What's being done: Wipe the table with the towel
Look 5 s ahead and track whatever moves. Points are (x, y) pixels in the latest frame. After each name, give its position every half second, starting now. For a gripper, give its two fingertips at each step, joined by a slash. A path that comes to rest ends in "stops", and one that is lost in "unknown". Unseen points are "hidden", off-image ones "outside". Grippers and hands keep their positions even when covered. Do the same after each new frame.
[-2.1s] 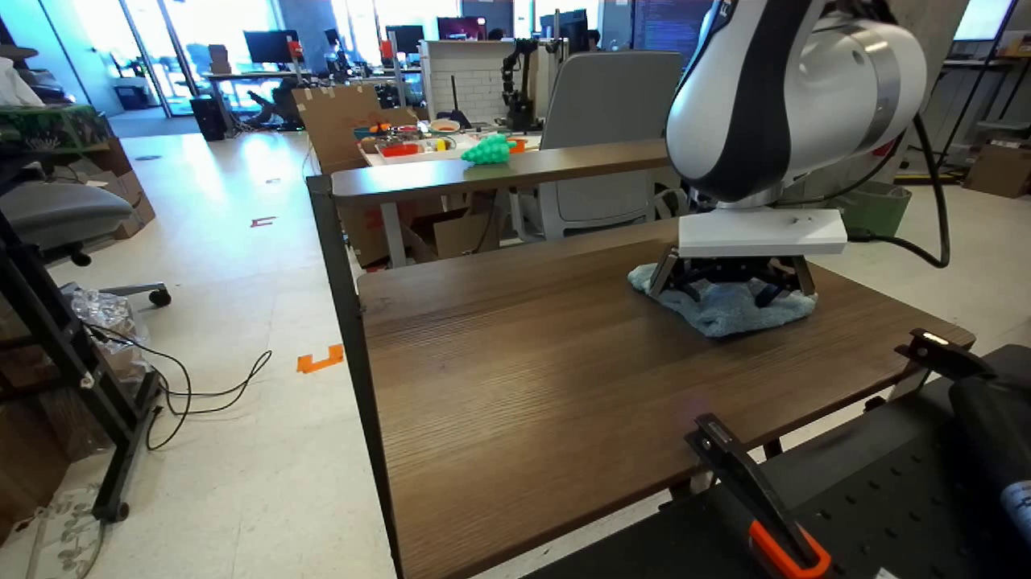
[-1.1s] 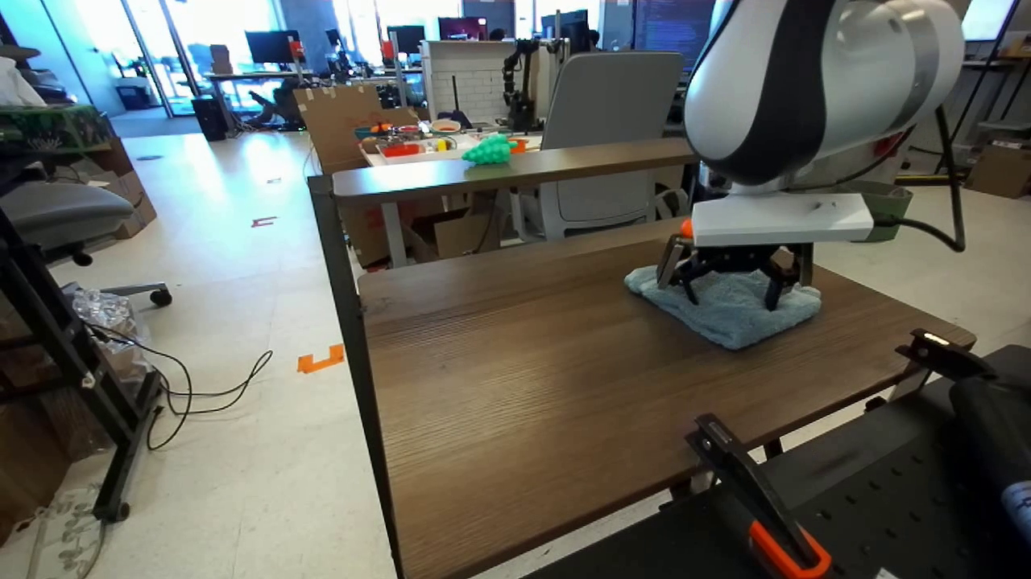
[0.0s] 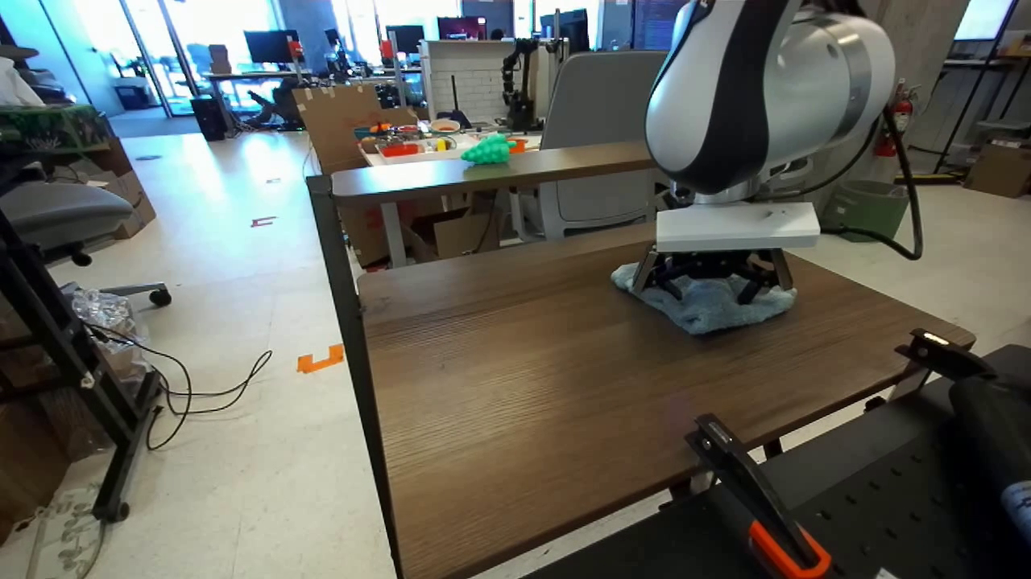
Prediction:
light blue towel: (704, 294) (601, 295) (513, 287) (481, 279) (526, 283) (640, 271) (694, 286) (711, 293) (755, 299) (814, 308) (825, 316)
gripper: (743, 315)/(672, 316) (634, 323)/(567, 319) (538, 313)/(479, 294) (487, 307)/(433, 283) (542, 310)/(480, 299) (686, 291)/(624, 287) (736, 296)/(671, 308) (753, 299)/(687, 316) (785, 298)/(728, 328) (865, 311)/(822, 346) (859, 323)/(820, 356)

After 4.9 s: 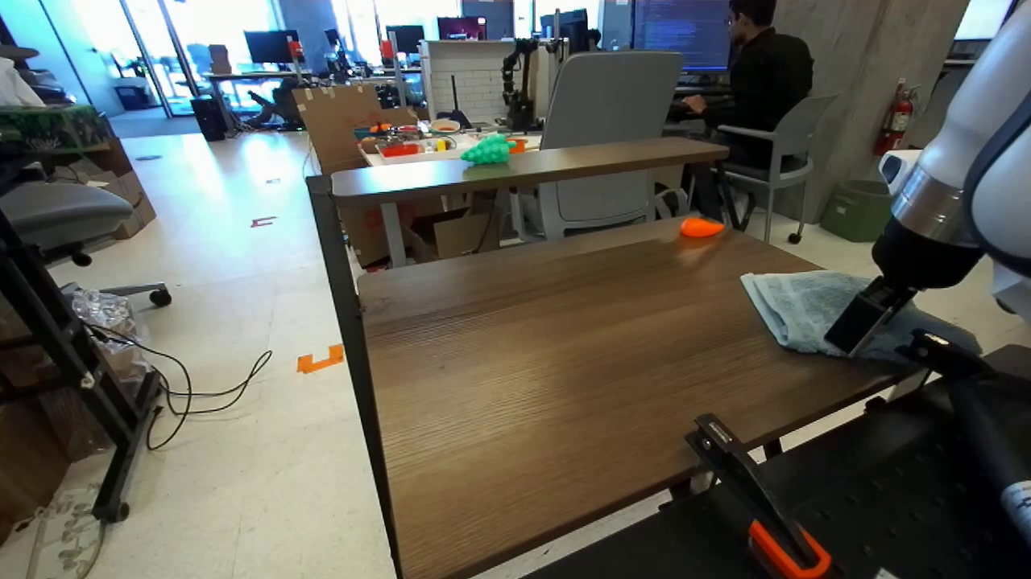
light blue towel: (852, 315) (749, 320) (659, 344) (616, 390) (605, 406) (595, 407) (557, 435) (505, 426) (456, 364) (459, 321) (490, 305)
gripper: (878, 320)/(839, 355) (776, 331)/(736, 360) (690, 354)/(648, 390) (648, 386)/(606, 441) (640, 389)/(602, 453) (635, 395)/(592, 452) (600, 421)/(557, 489) (558, 418)/(503, 481) (507, 354)/(440, 378) (498, 322)/(432, 326) (493, 314)/(427, 310)

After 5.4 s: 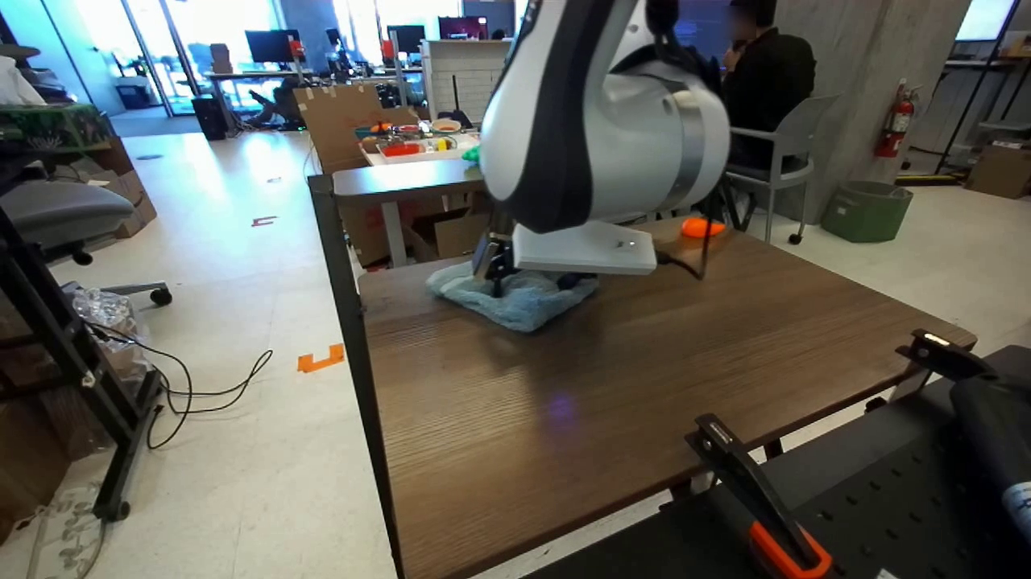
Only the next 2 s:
light blue towel: (514, 293) (637, 307) (705, 320) (733, 326) (733, 326)
gripper: (560, 297)/(497, 297) (690, 298)/(629, 311) (765, 320)/(715, 353) (820, 264)/(763, 293) (815, 259)/(756, 287)

